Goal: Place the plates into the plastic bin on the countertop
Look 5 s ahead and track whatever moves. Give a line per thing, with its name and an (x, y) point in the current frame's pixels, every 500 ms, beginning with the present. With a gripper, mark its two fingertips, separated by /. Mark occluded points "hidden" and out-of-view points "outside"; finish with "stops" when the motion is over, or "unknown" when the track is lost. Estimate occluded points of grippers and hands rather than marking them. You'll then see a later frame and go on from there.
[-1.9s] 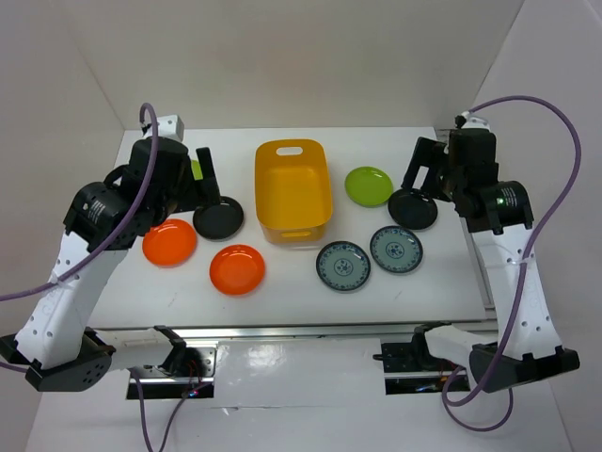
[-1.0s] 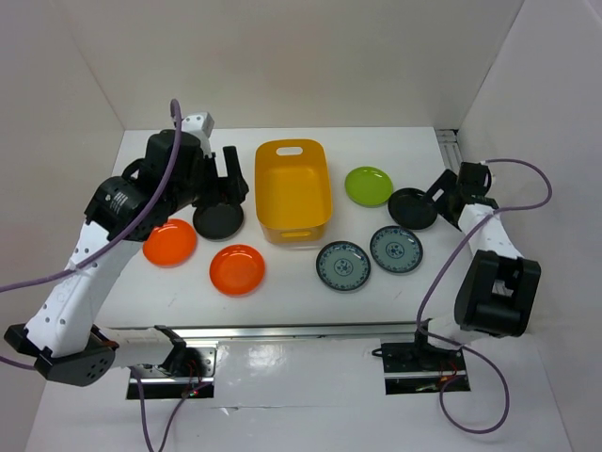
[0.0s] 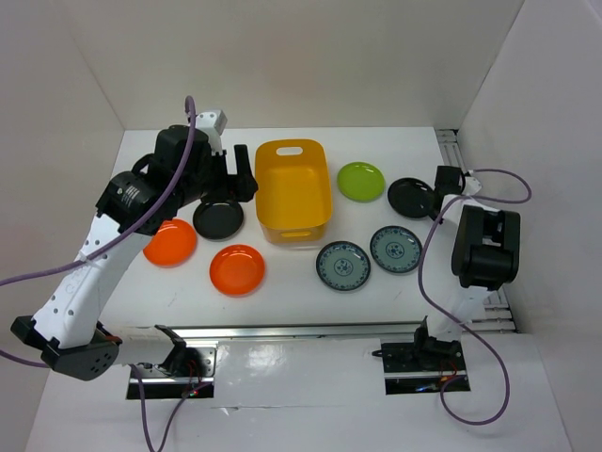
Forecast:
black plate: (411, 198) (411, 179) (338, 143) (291, 173) (282, 183) (289, 185) stops
green plate: hidden hidden (185, 178) (185, 178) (185, 178) (185, 178) (185, 178) (185, 178) (189, 171) (206, 137) (287, 173)
robot's left gripper: (221, 184)/(257, 185) (221, 185)/(257, 185) (190, 184)/(224, 171) (171, 177)/(199, 157) (163, 173)/(187, 153) (148, 195)/(167, 173) (159, 204)/(176, 184) (165, 196)/(173, 187) (169, 182)/(169, 182) (188, 142)/(188, 142) (263, 172)/(263, 172)
robot's right gripper: (432, 214)/(432, 214) (435, 194)/(435, 194) (373, 140)/(373, 140) (306, 168)/(306, 168) (300, 173)/(302, 173) (279, 149)/(310, 149) (281, 124)/(317, 122) (291, 144)/(326, 141) (304, 135)/(340, 135) (351, 130)/(386, 137) (363, 140)/(396, 148)

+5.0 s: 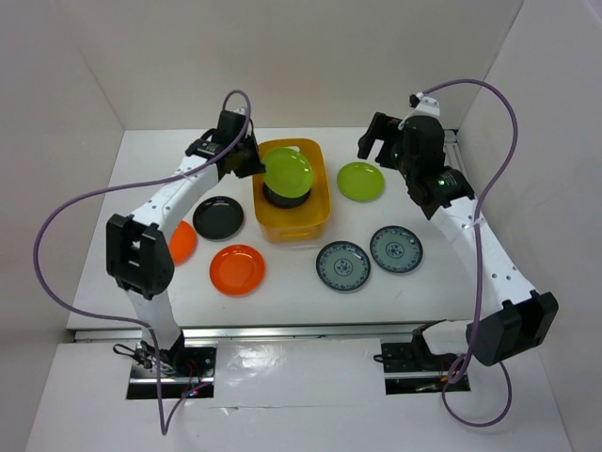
green plate: (287, 172) (284, 184) (285, 188) (285, 188) (285, 188) (285, 188) (285, 188) (285, 188) hidden hidden hidden
green plate: (361, 182) (361, 182) (361, 182) (361, 182) (363, 175) (346, 168) (299, 160) (284, 173) (284, 185) stops
robot's left gripper: (263, 170)/(263, 170) (266, 177)/(266, 177) (262, 170)/(288, 164) (250, 141)/(276, 134) (191, 178)/(213, 162) (178, 189)/(199, 169) (184, 204)/(203, 186) (195, 208)/(216, 194) (197, 212)/(218, 199) (195, 218)/(216, 205) (202, 213)/(208, 210)
robot's right gripper: (362, 140)/(395, 148) (371, 142)/(403, 151) (370, 175)/(399, 184) (369, 188)/(393, 199) (379, 185)/(379, 185) (380, 141)/(380, 141) (317, 146)/(317, 146) (303, 167)/(303, 167) (296, 169)/(309, 170) (277, 151)/(306, 152) (275, 142)/(306, 143)

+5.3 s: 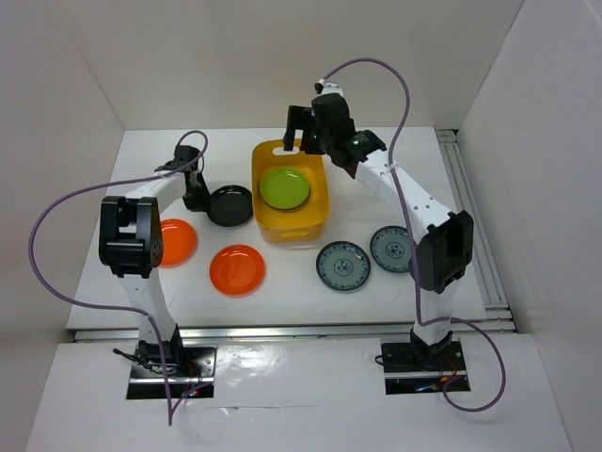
black plate: (230, 205) (219, 187) (226, 159) (270, 159) (287, 170) (287, 178) (285, 186) stops
robot's left gripper: (205, 209)/(207, 209) (191, 195)/(192, 194) (193, 153)/(194, 152) (257, 152)/(258, 152) (264, 164)/(265, 164) (267, 172)/(268, 172) (258, 171)/(276, 166) (236, 139)/(266, 129) (211, 161)/(241, 149) (211, 176)/(241, 165) (205, 176)/(236, 166)
robot's right gripper: (285, 140)/(317, 142) (292, 136)/(323, 139) (312, 128)/(343, 133) (338, 125)/(369, 134) (352, 128)/(383, 138) (352, 133)/(382, 142) (351, 133)/(382, 142) (356, 196)/(385, 204) (350, 256)/(376, 265) (351, 270)/(374, 278) (361, 277)/(365, 279)

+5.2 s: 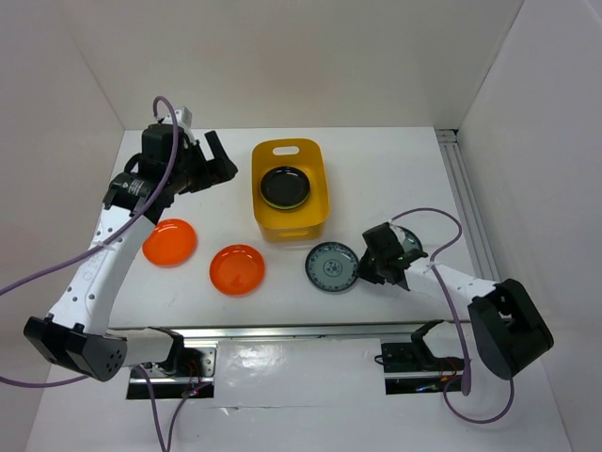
blue patterned plate: (332, 266) (347, 240) (339, 194) (308, 178) (290, 178) (286, 186) stops
orange plate: (169, 242) (169, 242) (169, 242) (169, 242) (169, 242) (169, 242) (169, 242) (169, 241) (168, 226) (167, 209) (231, 157)
robot's left gripper: (204, 178)/(235, 168) (184, 186)/(216, 172) (141, 207)/(167, 183) (136, 245)/(156, 220) (133, 266)/(152, 240) (134, 271)/(152, 245) (147, 282)/(162, 258) (147, 269)/(157, 252) (150, 246)/(152, 242) (148, 227)/(150, 225) (200, 151)/(201, 151)
robot's right gripper: (358, 275)/(358, 275) (373, 250)/(373, 250) (365, 200)/(365, 200) (325, 156)/(325, 156) (311, 170)/(311, 170) (277, 167)/(304, 166) (267, 151)/(295, 145) (277, 157)/(304, 151) (283, 152)/(310, 148) (293, 147)/(321, 145) (339, 128)/(371, 132)

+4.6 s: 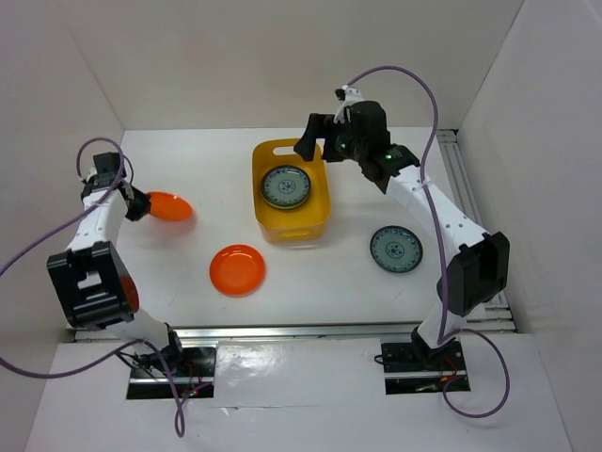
orange plate: (167, 206) (243, 147) (282, 167) (282, 183) stops
blue patterned plate: (396, 250) (396, 250) (396, 250) (396, 250) (396, 250) (396, 250) (396, 250) (389, 238) (393, 187) (337, 171) (271, 162)
robot's left gripper: (146, 211)/(147, 210) (218, 150)/(220, 149) (261, 164)/(262, 163) (261, 164)/(286, 158) (267, 137)/(292, 132) (237, 181)/(250, 167) (206, 190)/(224, 170) (173, 223)/(195, 200) (172, 269)/(193, 245) (193, 282)/(216, 262) (200, 291)/(224, 272)
robot's right gripper: (296, 147)/(324, 146) (351, 129)/(384, 135) (370, 149)/(404, 157) (376, 168)/(409, 177) (402, 240)/(427, 263) (393, 257)/(413, 280) (403, 262)/(416, 277) (406, 256)/(406, 256) (416, 208)/(416, 208) (318, 162)/(318, 162) (295, 160)/(295, 160)

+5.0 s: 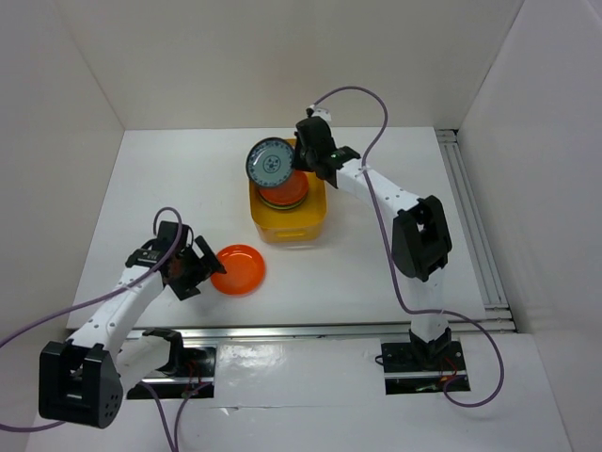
blue patterned plate: (271, 162) (279, 170) (284, 179) stops
orange plate: (237, 269) (237, 269) (237, 269) (238, 270) (242, 271) (237, 255) (220, 210) (257, 157) (284, 168) (286, 182) (285, 183)
robot's left gripper: (200, 290)/(224, 271) (210, 295)/(234, 278) (213, 293)/(235, 278) (215, 291)/(231, 280) (218, 292)/(228, 285) (224, 279)/(226, 277) (180, 217)/(181, 216) (228, 158)/(230, 157) (263, 164)/(265, 164) (258, 168)/(284, 162) (225, 123)/(257, 114)
robot's right gripper: (295, 161)/(295, 161) (305, 162)/(305, 162) (298, 170)/(314, 172) (273, 160)/(303, 161) (274, 131)/(305, 132) (293, 127)/(325, 130) (322, 110)/(354, 115) (354, 117)/(385, 125) (354, 130)/(384, 138) (353, 131)/(383, 139) (365, 128)/(398, 136)

